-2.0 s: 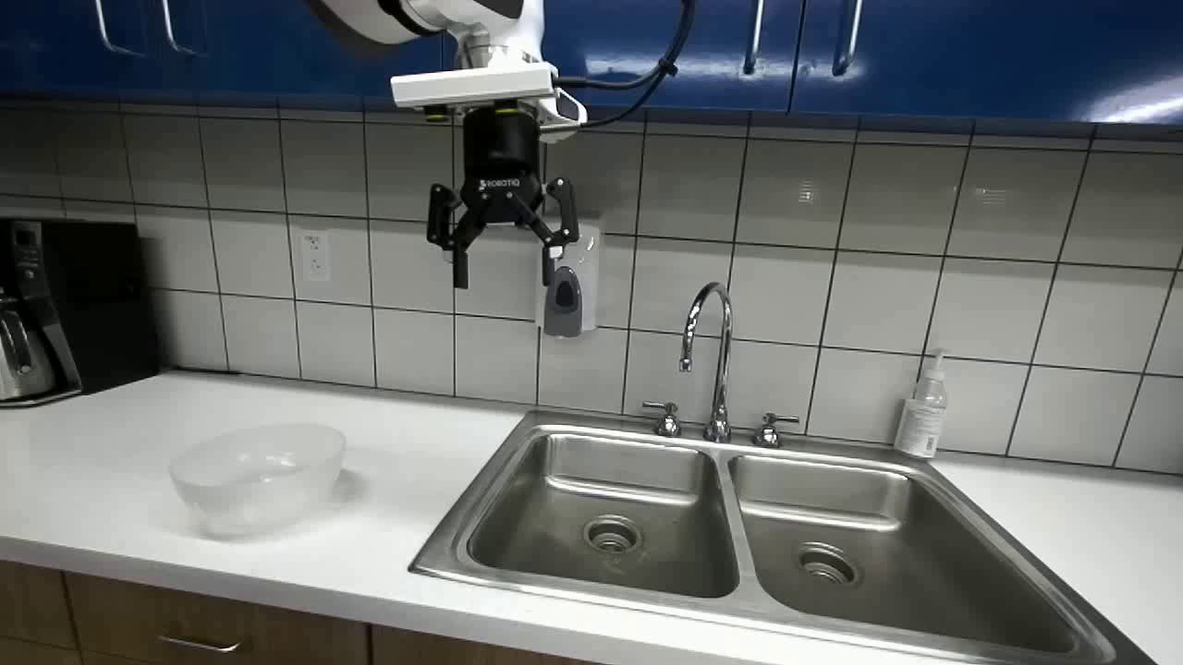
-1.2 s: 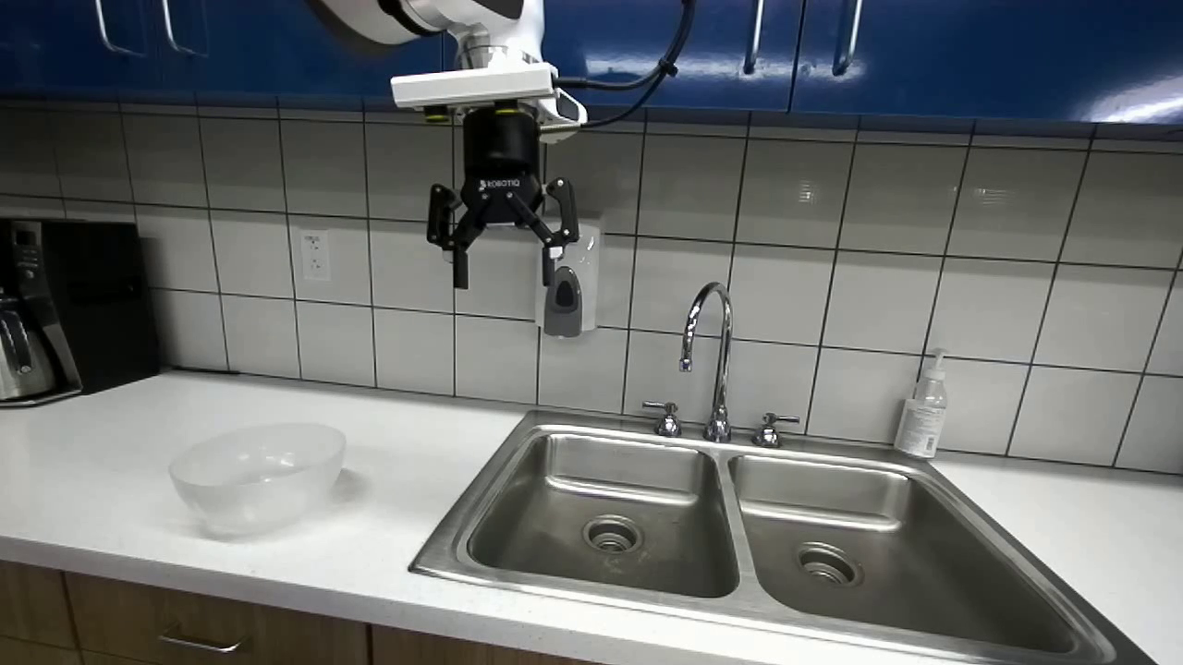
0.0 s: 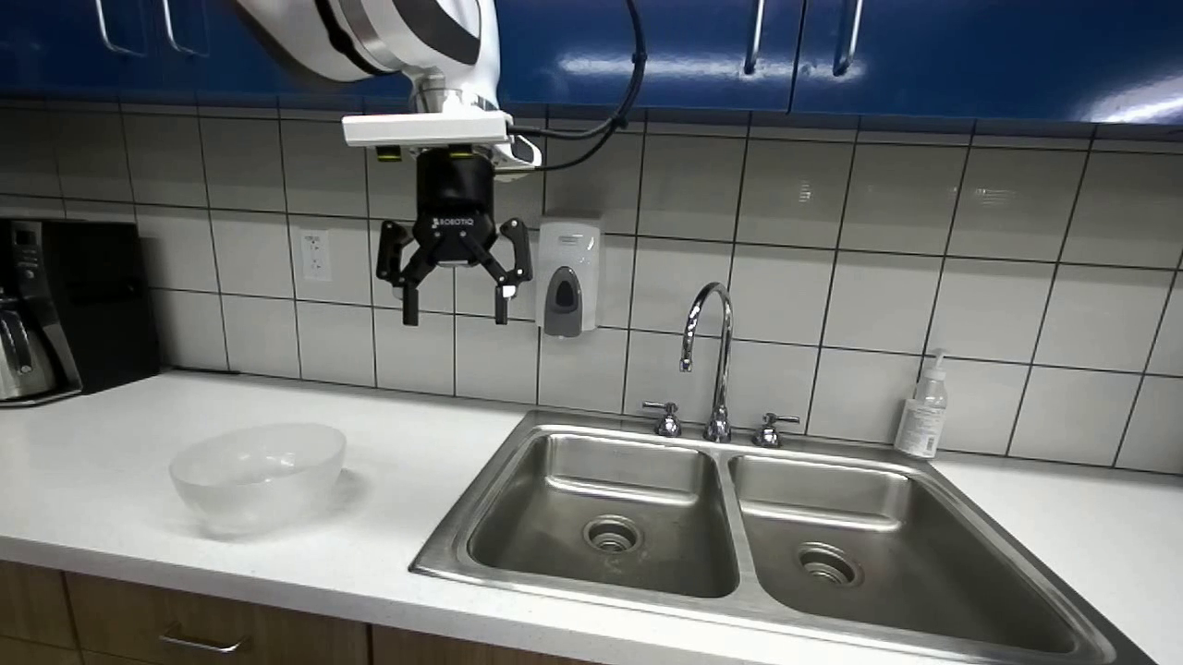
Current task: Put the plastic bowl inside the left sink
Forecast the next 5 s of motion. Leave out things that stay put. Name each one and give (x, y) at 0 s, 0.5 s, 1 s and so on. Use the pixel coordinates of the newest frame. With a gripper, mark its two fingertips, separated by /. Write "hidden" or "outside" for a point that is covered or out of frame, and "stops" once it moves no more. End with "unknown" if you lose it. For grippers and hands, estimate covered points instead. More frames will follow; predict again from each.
gripper: (502, 326)/(417, 327) (457, 378)/(366, 379) (351, 398)/(247, 400) (264, 378)/(159, 377) (192, 384)/(90, 388) (149, 399)/(57, 404) (166, 411)/(86, 416) (191, 435)/(116, 441) (201, 455)/(129, 461) stops

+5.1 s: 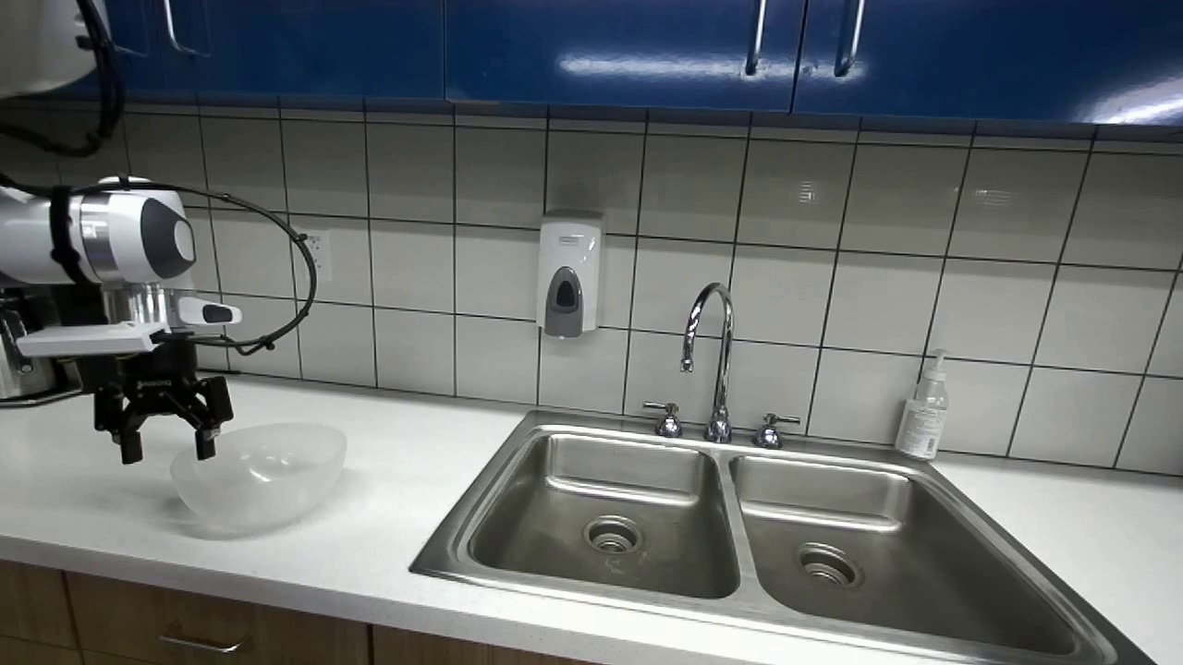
translucent plastic bowl: (259, 478) (259, 478) (265, 472) (274, 465) (282, 457) (298, 439) (364, 430) (438, 433) (512, 438) (561, 454) (593, 474)
gripper: (206, 456)/(135, 461) (220, 466)/(150, 473) (211, 478)/(168, 482) (203, 476)/(198, 477) (221, 459)/(218, 459) (242, 438)/(239, 439) (316, 425)/(314, 425) (390, 422)/(387, 422) (465, 431)/(462, 431) (511, 447)/(508, 447) (545, 462)/(543, 462)

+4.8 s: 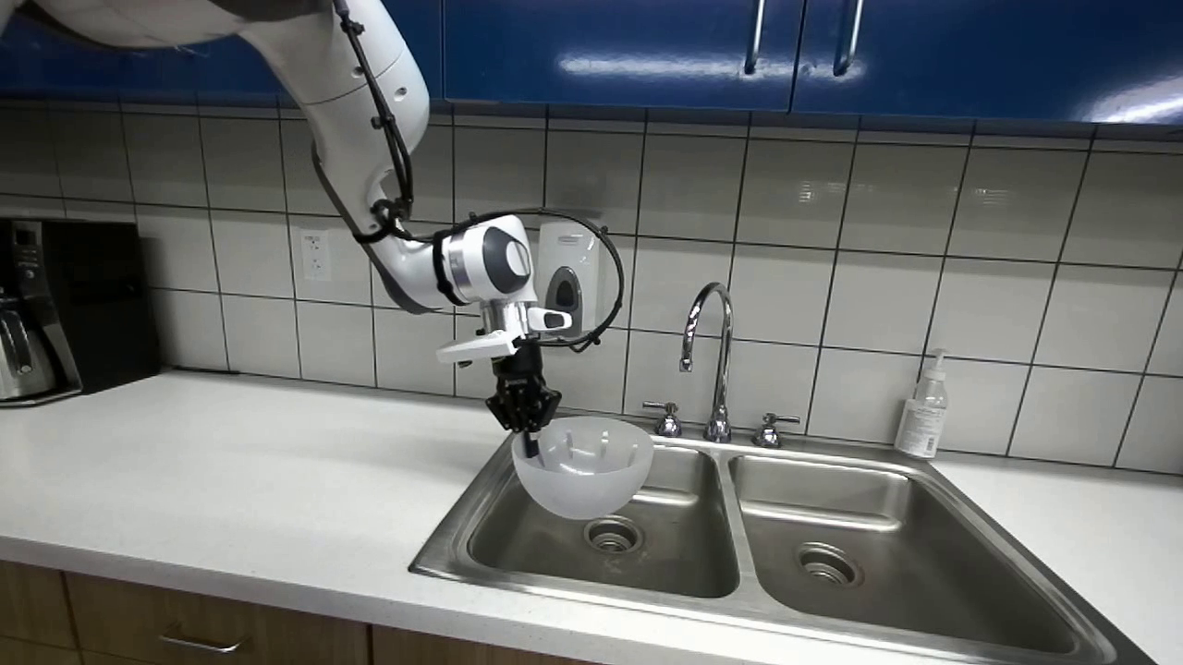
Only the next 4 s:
translucent plastic bowl: (582, 465) (610, 486) (619, 505) (627, 523) (631, 534) stops
gripper: (531, 457)/(529, 457) (559, 476)/(556, 476) (564, 502)/(562, 502) (574, 520)/(571, 519) (585, 523)/(582, 523) (598, 516)/(570, 514) (610, 483)/(567, 479) (612, 464)/(567, 457) (569, 462)/(522, 454)

